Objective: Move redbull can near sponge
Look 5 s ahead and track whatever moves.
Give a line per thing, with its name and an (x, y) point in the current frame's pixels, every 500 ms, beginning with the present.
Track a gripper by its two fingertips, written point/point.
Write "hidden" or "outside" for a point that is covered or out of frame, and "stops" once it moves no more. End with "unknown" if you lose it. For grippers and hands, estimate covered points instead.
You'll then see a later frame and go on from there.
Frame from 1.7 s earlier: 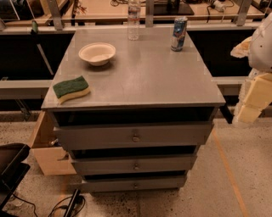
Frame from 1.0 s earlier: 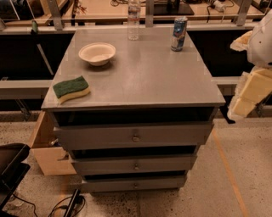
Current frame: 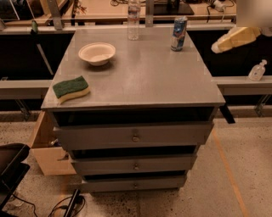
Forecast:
robot gripper with yellow fingers: (214, 49)/(240, 0) (211, 39)/(238, 0) (202, 35)/(231, 0) (189, 34)/(219, 1) (180, 33)/(208, 7) (174, 32)/(201, 11) (168, 32)/(194, 15) (165, 31)/(187, 19) (166, 30)/(182, 21) (167, 29)/(177, 23) (168, 28)/(175, 24)

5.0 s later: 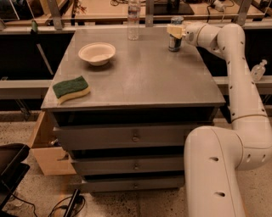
blue and silver Red Bull can: (176, 34) (173, 29) hidden hidden (224, 1) (185, 35) (156, 55) (136, 64) (122, 67) (118, 69) (113, 72)
robot gripper with yellow fingers: (168, 28)/(175, 24) (165, 23)/(172, 18) outside outside outside (160, 40)/(171, 31) (145, 50)/(153, 40) (125, 61)/(131, 51) (111, 63)/(116, 52) (106, 65)/(112, 54) (101, 68)/(107, 56)

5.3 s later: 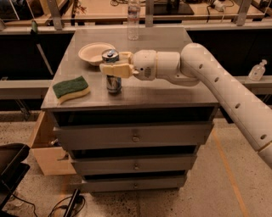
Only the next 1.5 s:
blue and silver Red Bull can: (112, 72) (110, 72) (109, 74) (108, 76)
robot gripper with yellow fingers: (101, 68)/(106, 56) (98, 68)/(104, 57) (98, 74)/(105, 54) (98, 80)/(107, 51)

